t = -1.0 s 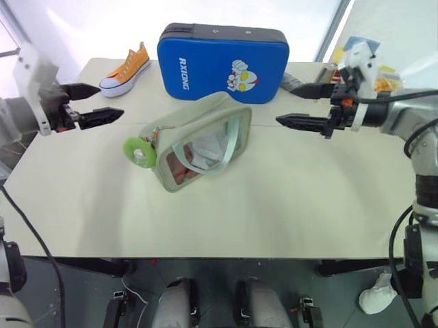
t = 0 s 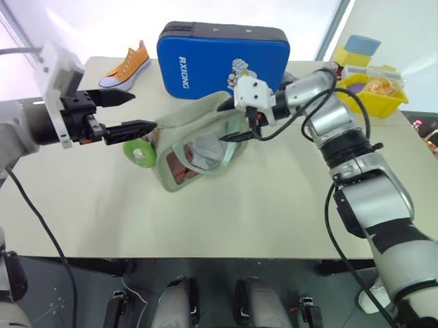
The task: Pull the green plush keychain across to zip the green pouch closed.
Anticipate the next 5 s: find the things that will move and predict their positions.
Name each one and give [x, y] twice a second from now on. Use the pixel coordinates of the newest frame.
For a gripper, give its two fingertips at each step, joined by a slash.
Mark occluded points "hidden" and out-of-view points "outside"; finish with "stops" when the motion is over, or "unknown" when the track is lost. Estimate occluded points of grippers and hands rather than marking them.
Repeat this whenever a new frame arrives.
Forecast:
green pouch with clear window: [197, 140] [203, 138] [211, 135] [215, 134] [212, 140] [218, 143] [216, 146] [216, 142] [209, 136] stops
green plush ring keychain: [140, 152] [147, 137] [156, 118] [161, 108] [155, 115] [164, 115] [162, 117] [164, 100] [194, 102] stops
left gripper: [136, 96]/[157, 124] [138, 93]/[160, 121] [140, 92]/[162, 119] [138, 91]/[160, 117] [116, 96]/[140, 119] [114, 95]/[139, 111] [150, 108]/[168, 122] [159, 96]/[162, 99] [191, 93]/[194, 100] [155, 69]/[174, 96] [163, 98]/[174, 113]
right gripper: [216, 110]/[218, 139] [224, 113]/[223, 129] [232, 114]/[229, 126] [238, 115]/[234, 128] [253, 109]/[249, 138] [253, 128]/[244, 152] [250, 137]/[244, 148] [249, 130]/[244, 139] [240, 124]/[234, 133] [240, 123]/[233, 132] [240, 118]/[234, 132]

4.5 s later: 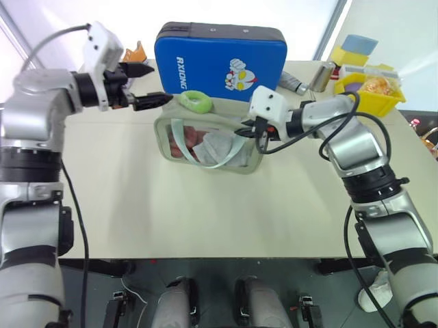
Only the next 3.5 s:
green plush ring keychain: [196, 102] [197, 104] [198, 107] [198, 106] [198, 105] [225, 117] [254, 133] [274, 139]
left gripper: [155, 69]/[174, 96] [163, 98]/[174, 113] [170, 128]/[174, 131] [170, 128]/[174, 131] [170, 128]/[174, 131] [168, 126]/[174, 132] [166, 124]/[175, 134] [163, 122]/[175, 139]
right gripper: [240, 123]/[233, 132] [240, 118]/[234, 132] [240, 113]/[235, 132] [226, 103]/[222, 119] [203, 104]/[198, 113] [228, 116]/[223, 125] [253, 133]/[247, 140] [285, 127]/[275, 144]

